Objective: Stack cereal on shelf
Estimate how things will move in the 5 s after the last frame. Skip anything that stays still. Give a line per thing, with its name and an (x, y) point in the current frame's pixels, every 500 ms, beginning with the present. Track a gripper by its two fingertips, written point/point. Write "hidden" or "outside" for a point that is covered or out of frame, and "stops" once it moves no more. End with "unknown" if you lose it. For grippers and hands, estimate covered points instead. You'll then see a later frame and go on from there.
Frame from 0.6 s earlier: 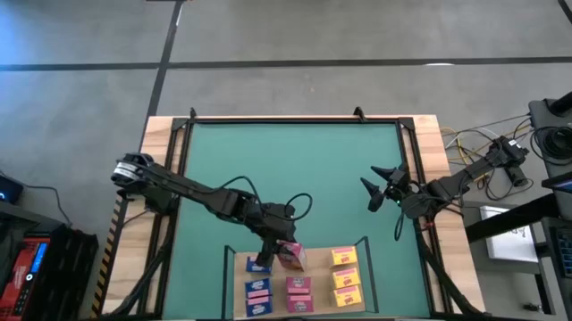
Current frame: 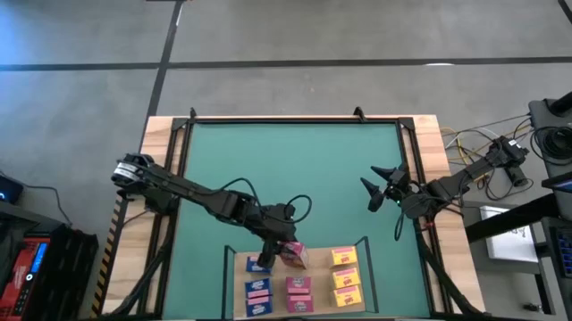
robot's left gripper: (298, 244)/(296, 252) (298, 247)/(296, 255) (298, 247)/(296, 255) (299, 246)/(296, 253) (299, 247)/(297, 254) (300, 247)/(299, 254) (300, 247)/(298, 256) (301, 248)/(298, 259) (303, 250)/(300, 263) (295, 236)/(293, 249) (267, 211)/(264, 223)

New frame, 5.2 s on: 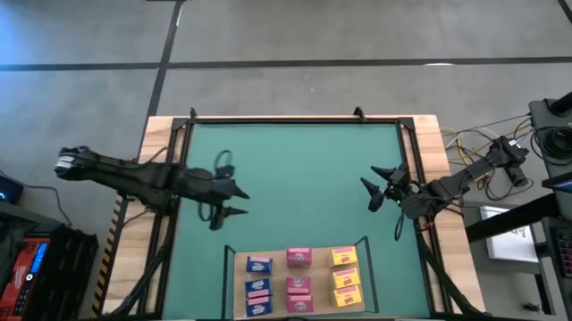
robot's left gripper: (252, 199)/(250, 211) (232, 189)/(232, 200) (228, 186)/(229, 196) (229, 189)/(228, 201) stops
robot's right gripper: (361, 178)/(371, 168) (361, 178)/(371, 168) (361, 178)/(370, 168) (361, 178)/(370, 168) (361, 178)/(370, 168) (361, 178)/(370, 168) (361, 178)/(370, 168) (365, 181)/(369, 169) (377, 193)/(375, 177) (382, 193)/(378, 176) (377, 196)/(373, 179)

